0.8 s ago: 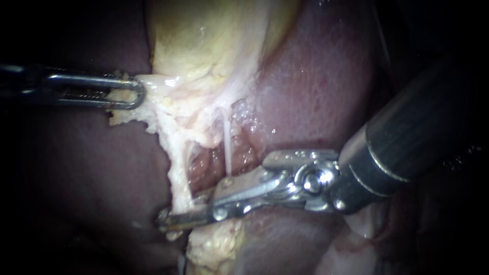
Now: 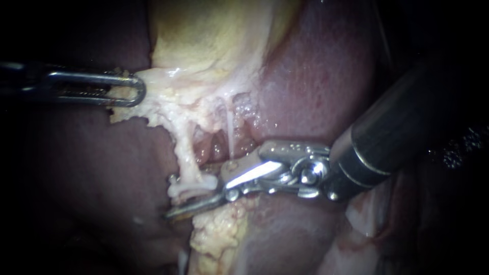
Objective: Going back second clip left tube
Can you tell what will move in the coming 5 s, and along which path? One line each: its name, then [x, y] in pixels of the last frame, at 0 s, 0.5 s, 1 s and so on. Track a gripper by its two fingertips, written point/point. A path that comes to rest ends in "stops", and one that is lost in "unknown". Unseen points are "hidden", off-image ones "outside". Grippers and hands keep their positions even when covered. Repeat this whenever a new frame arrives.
white plastic clip: [193, 186] [193, 177] [194, 169] [202, 167] [201, 174] [196, 182] [196, 181] [199, 179] [203, 179] [206, 179] [209, 180]
white plastic clip: [193, 197] [192, 189] [193, 181] [200, 178] [200, 185] [197, 193] [197, 193] [199, 191] [203, 191] [206, 190] [208, 190]
thick pale tissue tube: [189, 164] [192, 161] [196, 158] [200, 155] [195, 158] [189, 161] [190, 161] [194, 160] [198, 161] [202, 161] [205, 162]
left gripper: [145, 88]/[144, 95] [145, 88]/[144, 95] [145, 89]/[144, 95] [145, 89]/[144, 95] [145, 89]/[144, 95] [145, 89]/[144, 95] [144, 89]/[144, 95] [148, 89]/[147, 96] [156, 91]/[155, 98] [164, 92]/[163, 99] [169, 93]/[168, 100]
right gripper: [170, 180]/[167, 216] [176, 168]/[173, 203] [182, 160]/[179, 192] [190, 158]/[188, 189] [183, 166]/[180, 199] [169, 179]/[170, 216] [173, 175]/[177, 211] [197, 162]/[201, 198] [235, 152]/[238, 193] [273, 141]/[276, 188] [296, 135]/[298, 185]

